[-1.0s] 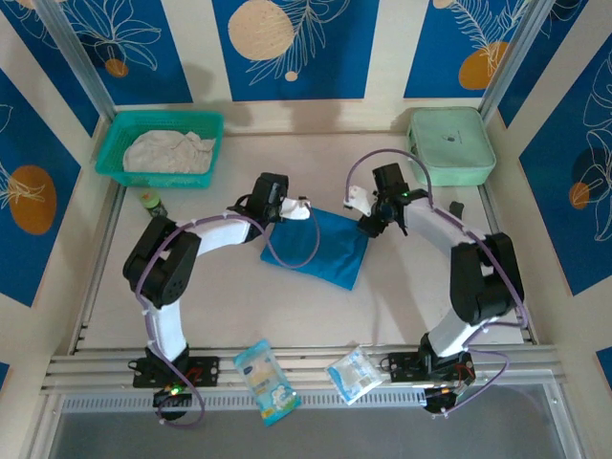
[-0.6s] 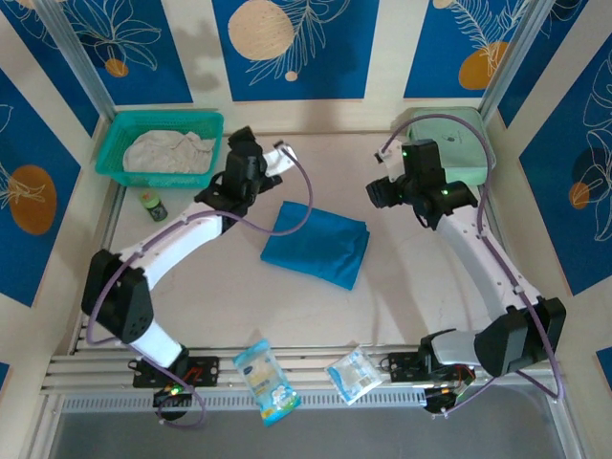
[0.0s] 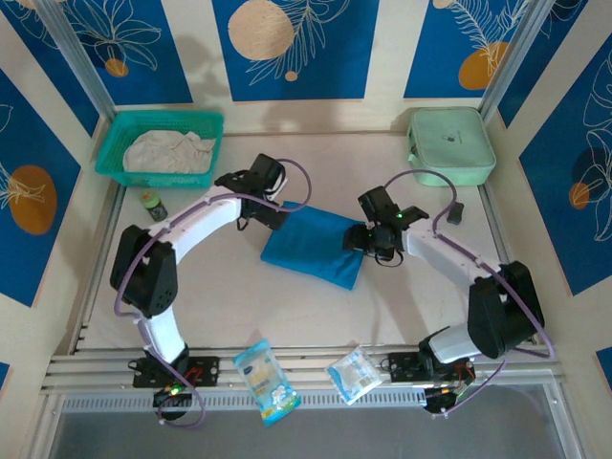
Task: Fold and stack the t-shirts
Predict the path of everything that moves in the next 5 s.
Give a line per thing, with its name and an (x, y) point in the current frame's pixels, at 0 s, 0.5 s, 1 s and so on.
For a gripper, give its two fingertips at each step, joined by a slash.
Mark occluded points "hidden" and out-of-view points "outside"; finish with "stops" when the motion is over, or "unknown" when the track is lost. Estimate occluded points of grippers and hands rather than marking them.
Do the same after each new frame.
folded blue t-shirt: (317, 244) (317, 245) (318, 246) (312, 227) (304, 186) (304, 168) stops
robot's left gripper: (247, 198)/(276, 216) (263, 227)/(286, 238) (286, 240)/(294, 244) (286, 231)/(287, 232) (275, 190)/(276, 190) (272, 175)/(276, 176) (266, 169)/(280, 176) (245, 134)/(275, 149) (191, 146)/(231, 158) (183, 224)/(218, 231) (184, 223)/(217, 227)
robot's right gripper: (352, 246)/(374, 251) (351, 260)/(366, 264) (353, 264)/(359, 266) (345, 239)/(345, 239) (340, 195)/(340, 195) (337, 174)/(337, 174) (330, 173)/(343, 176) (338, 159)/(367, 164) (380, 168)/(413, 172) (395, 233)/(426, 234) (385, 229)/(414, 225)

